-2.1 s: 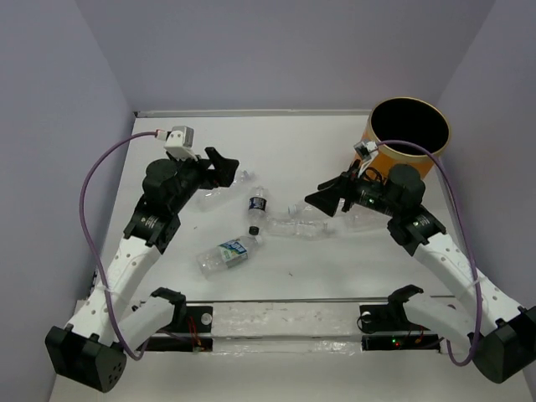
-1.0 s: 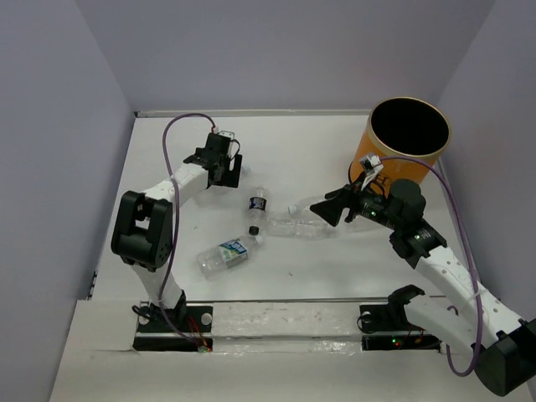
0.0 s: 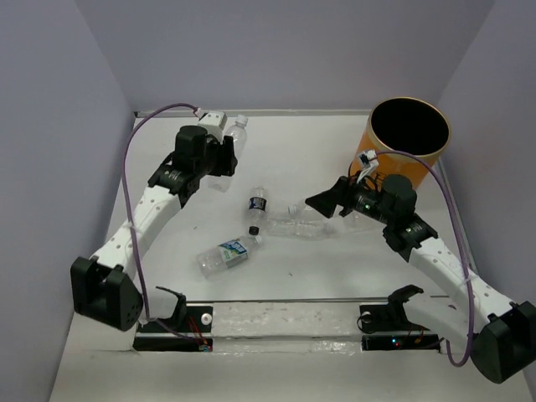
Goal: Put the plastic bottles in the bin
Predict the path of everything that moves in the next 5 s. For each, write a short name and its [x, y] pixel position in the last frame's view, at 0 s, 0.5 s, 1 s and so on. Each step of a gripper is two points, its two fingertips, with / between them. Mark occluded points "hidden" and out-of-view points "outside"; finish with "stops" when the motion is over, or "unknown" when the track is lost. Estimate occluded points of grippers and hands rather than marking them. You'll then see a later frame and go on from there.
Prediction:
clear bottle with white cap: [229, 154] [264, 180] [274, 183] [329, 145] [417, 84] hidden hidden hidden hidden hidden hidden
bottle with blue-green label: [229, 255] [229, 255] [229, 255] [229, 255] [229, 255] [229, 255] [229, 255] [229, 255] [229, 254] [231, 219] [288, 143]
robot's left gripper: [221, 159]/[237, 162] [255, 188]/[267, 194] [265, 193]/[276, 202] [248, 179]/[269, 196] [221, 173]/[248, 186] [206, 170]/[235, 178] [156, 170]/[188, 164] [133, 177]/[162, 162] [132, 177]/[161, 162] [131, 177]/[160, 163] [158, 170]/[188, 163]
robot's right gripper: [305, 200]/[318, 194] [269, 188]/[281, 183] [267, 180]/[275, 177] [322, 109]/[341, 107] [417, 82]/[439, 89] [385, 96]/[419, 103] [249, 220]/[260, 197] [223, 269]/[221, 240] [220, 269]/[217, 242] [210, 247]/[210, 230] [311, 91]/[332, 83]

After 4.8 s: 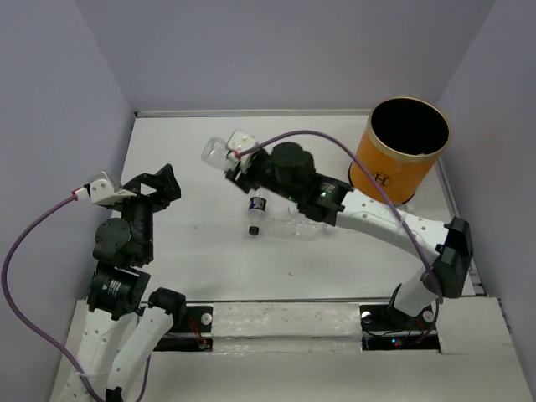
bottle with blue-green label: [237, 165] [393, 98] hidden hidden hidden hidden hidden hidden hidden hidden hidden
small bottle with black cap and dark label: [257, 210] [257, 210] [257, 210] [257, 210] [256, 210] [248, 202] [350, 110] [392, 127] hidden hidden hidden
robot's left gripper: [140, 175]/[169, 163] [171, 169]/[201, 165] [176, 168]/[205, 165] [176, 168]/[206, 165] [176, 168]/[206, 165] [176, 168]/[206, 165] [182, 167]/[211, 166] [223, 173]/[247, 179] [283, 188]/[305, 204] [285, 203]/[301, 225] [289, 215]/[302, 237]
robot's right gripper: [228, 166]/[239, 148] [397, 79]/[418, 81] [372, 95]/[406, 101] [257, 184]/[283, 179] [244, 193]/[268, 192] [235, 193]/[252, 193] [317, 90]/[337, 93] [407, 102]/[428, 112] [385, 108]/[412, 117] [364, 163]/[387, 163] [360, 172]/[382, 172]

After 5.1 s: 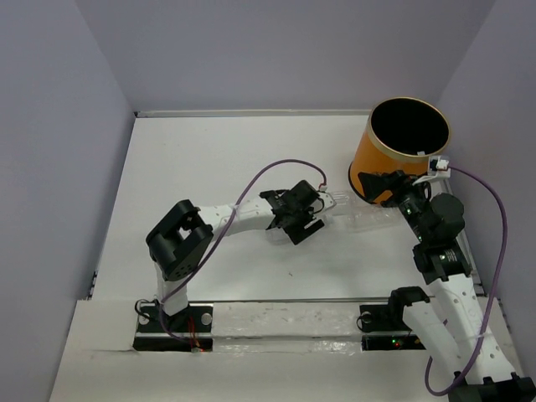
clear bottle with white cap: [299, 229] [306, 228] [323, 218] [329, 215] [333, 211] [336, 205] [347, 191] [400, 124] [412, 114] [419, 132] [420, 132]
clear bottle with white cap: [324, 206] [322, 200] [322, 194] stops
robot's left gripper: [288, 218]/[300, 237] [289, 231]/[298, 246] [310, 219]/[321, 234] [316, 214]/[328, 227] [320, 205]/[332, 219] [322, 202]/[335, 216] [324, 199]/[338, 215] [308, 177]/[332, 194] [304, 165]/[328, 182] [308, 157]/[324, 178] [315, 176]/[327, 197]
robot's right gripper: [359, 172]/[381, 173] [356, 186]/[377, 187] [347, 200]/[365, 198] [345, 194]/[361, 192] [352, 194]/[370, 195] [342, 198]/[357, 198] [343, 188]/[349, 188] [394, 111]/[407, 113] [413, 97]/[437, 104] [404, 103]/[438, 111] [383, 132]/[412, 136]

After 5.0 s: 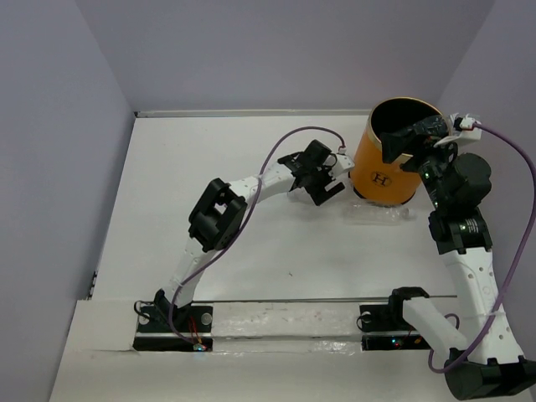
clear bottle with white cap: [321, 193] [313, 192] [308, 175] [312, 176] [329, 162] [377, 115] [407, 107] [401, 118] [403, 124] [407, 126] [407, 126]
robot's left gripper: [314, 179]/[326, 200] [306, 193]/[314, 204] [299, 179]/[313, 188] [310, 184]/[322, 194] [305, 181]/[324, 197] [269, 186]/[290, 206] [259, 196]/[280, 216] [267, 200]/[288, 218] [302, 201]/[323, 219] [352, 198]/[366, 223] [366, 194]/[376, 219]
robot's right gripper: [383, 132]/[412, 136] [375, 142]/[402, 144] [347, 162]/[364, 165] [315, 170]/[329, 169] [317, 158]/[325, 158] [407, 80]/[425, 85] [407, 92]/[424, 98] [396, 94]/[425, 103] [407, 85]/[439, 96] [397, 127]/[425, 130] [388, 134]/[414, 135]

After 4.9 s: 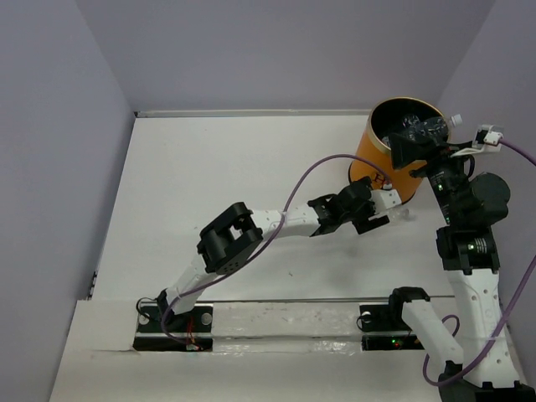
clear bottle with white cap: [379, 215] [369, 218] [353, 214] [338, 203] [337, 205] [340, 182] [403, 103] [407, 110] stops
robot's left gripper: [362, 194]/[373, 219] [365, 205]/[373, 228] [333, 223]/[342, 239] [324, 208]/[338, 221] [323, 210]/[337, 224] [315, 198]/[338, 218] [263, 186]/[292, 202] [230, 185]/[262, 197] [233, 185]/[265, 198] [241, 188]/[272, 201] [238, 179]/[270, 191]
robot's right gripper: [391, 132]/[417, 134] [389, 137]/[415, 136] [385, 146]/[409, 146] [362, 174]/[379, 179] [346, 180]/[355, 184] [349, 159]/[356, 161] [428, 64]/[448, 71] [406, 95]/[425, 100] [398, 93]/[426, 101] [415, 85]/[447, 94] [375, 143]/[385, 139]

